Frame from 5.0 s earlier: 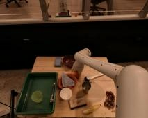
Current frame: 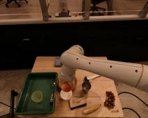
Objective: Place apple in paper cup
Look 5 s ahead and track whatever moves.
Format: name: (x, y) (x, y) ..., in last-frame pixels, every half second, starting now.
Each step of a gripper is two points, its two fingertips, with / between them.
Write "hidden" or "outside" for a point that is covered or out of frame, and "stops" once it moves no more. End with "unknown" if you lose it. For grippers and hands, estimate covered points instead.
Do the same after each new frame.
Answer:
red apple: (67, 87) (66, 89) (65, 91) (65, 93) (64, 95) (63, 97) (64, 97) (65, 95) (67, 92) (67, 90) (65, 89)
robot's right gripper: (64, 87)/(63, 87) (61, 90)/(60, 90) (59, 92)/(58, 92) (58, 94)/(57, 94) (59, 96)/(58, 96) (60, 98)/(59, 98) (61, 98)/(60, 98) (63, 96)/(61, 96) (64, 93)/(63, 93) (66, 92)/(60, 91) (72, 91)/(55, 89)

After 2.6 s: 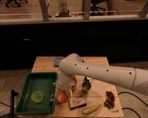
red apple: (63, 98) (64, 97) (66, 95) (67, 92) (67, 90) (65, 89) (66, 92) (66, 94) stops
robot's right gripper: (61, 99)/(59, 98) (61, 98)/(60, 98) (63, 96)/(62, 95) (64, 93)/(63, 93) (68, 92)/(58, 91) (73, 91)/(55, 88) (73, 90)/(55, 87) (73, 89)/(55, 86) (73, 88)/(55, 86) (74, 87)/(56, 85) (74, 87)/(56, 85)

